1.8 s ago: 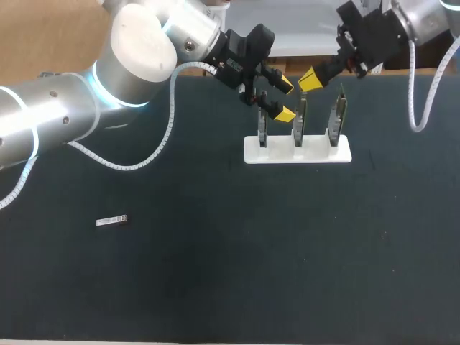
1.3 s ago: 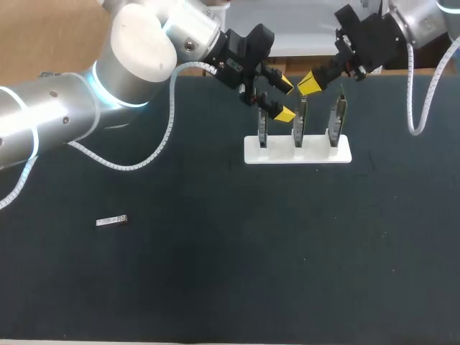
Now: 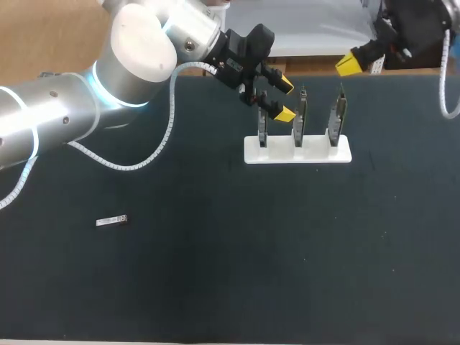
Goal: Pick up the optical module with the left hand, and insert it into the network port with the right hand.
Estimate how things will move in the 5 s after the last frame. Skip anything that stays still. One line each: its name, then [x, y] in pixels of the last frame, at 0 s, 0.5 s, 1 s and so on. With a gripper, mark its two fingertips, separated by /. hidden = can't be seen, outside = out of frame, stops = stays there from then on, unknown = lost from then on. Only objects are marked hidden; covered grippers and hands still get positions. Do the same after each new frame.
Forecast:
robot's left gripper: [291, 91]/[291, 117] [291, 91]/[292, 117] [291, 91]/[291, 117] [291, 91]/[292, 117] [291, 91]/[292, 117] [291, 91]/[291, 117] [291, 91]/[292, 117] [286, 71]/[286, 98] [223, 67]/[221, 99] [149, 126]/[145, 160] [110, 177]/[107, 215]
robot's right gripper: [339, 71]/[339, 71] [359, 80]/[359, 80] [364, 82]/[364, 82] [362, 81]/[362, 80] [359, 79]/[358, 79] [359, 83]/[355, 74] [362, 90]/[352, 68] stops

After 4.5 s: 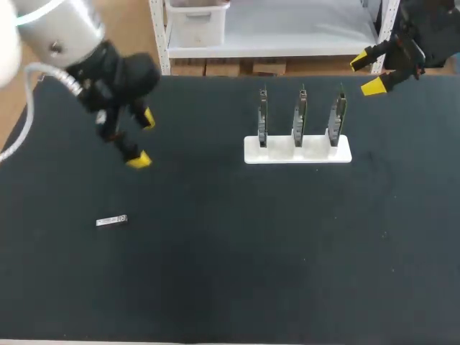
small silver optical module: [111, 221] [111, 221] [111, 221] [111, 221] [111, 221] [111, 221] [111, 221] [114, 218] [132, 137] [174, 62] [244, 21]
robot's left gripper: [149, 126]/[145, 160] [110, 177]/[107, 215] [91, 198]/[89, 235] [96, 203]/[95, 238] [100, 209]/[99, 243] [101, 213]/[100, 247] [101, 221]/[100, 237] [103, 221]/[103, 226] [119, 148]/[120, 154] [160, 63]/[162, 69] [241, 19]/[242, 25]

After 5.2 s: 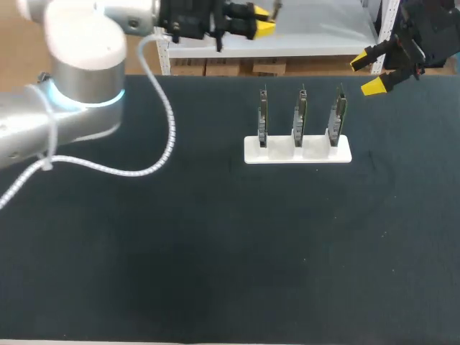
small silver optical module: [275, 12] [320, 30] [340, 40] [346, 47] [347, 53] [348, 59] [350, 62] [352, 63] stops
robot's left gripper: [273, 22]/[274, 28] [325, 41]/[325, 45] [343, 49]/[343, 53] [348, 58]/[349, 62] [349, 65]/[350, 69] [347, 70]/[348, 74] [350, 73]/[351, 76] [351, 74]/[352, 77] stops

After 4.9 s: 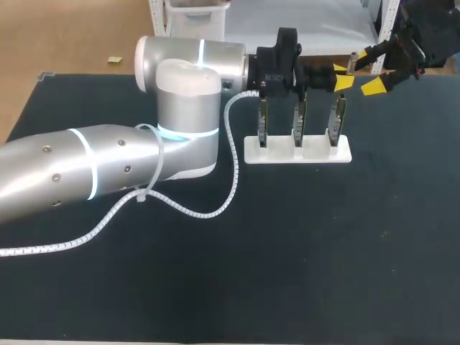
robot's left gripper: [350, 76]/[351, 80] [350, 76]/[351, 80] [350, 76]/[351, 80] [350, 76]/[351, 80] [350, 76]/[351, 80] [351, 76]/[352, 80] [351, 76]/[352, 80] [351, 77]/[352, 81] [349, 71]/[353, 86] [345, 66]/[352, 94] [333, 75]/[340, 104]
robot's right gripper: [362, 90]/[352, 68] [363, 73]/[354, 49] [359, 70]/[349, 46] [355, 67]/[345, 44] [355, 69]/[345, 47] [354, 72]/[344, 50] [352, 68]/[345, 53] [349, 62]/[348, 59] stops

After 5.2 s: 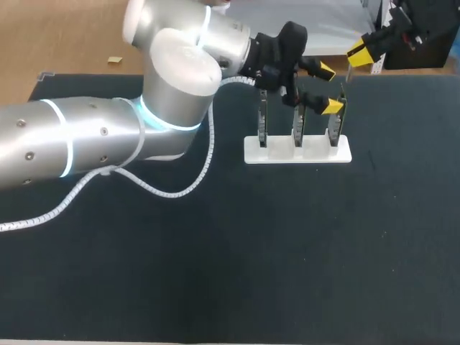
small silver optical module: [351, 68] [351, 68] [351, 68] [351, 68] [351, 68] [351, 68] [350, 69] [348, 73] [345, 77] [344, 81] [344, 83]
robot's left gripper: [332, 77]/[339, 106] [329, 85]/[335, 114] [328, 91]/[334, 119] stops
robot's right gripper: [350, 61]/[348, 58] [349, 61]/[348, 57] [349, 61]/[348, 58] [349, 61]/[348, 57] [349, 61]/[347, 57] [349, 61]/[348, 57] [349, 62]/[347, 58] [346, 68]/[345, 64] [345, 71]/[343, 67] [343, 74]/[342, 71] [343, 77]/[342, 73]

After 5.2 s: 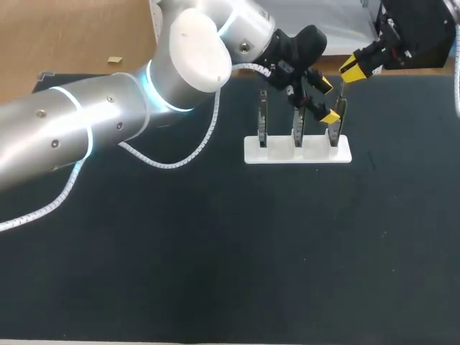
robot's right gripper: [343, 77]/[342, 74] [342, 74]/[341, 70] [342, 76]/[341, 72] [342, 78]/[341, 74] [342, 77]/[341, 73] [342, 77]/[341, 73] [342, 77]/[341, 73] [342, 80]/[341, 76] [342, 83]/[340, 79] [348, 86]/[340, 65] [349, 72]/[345, 60]

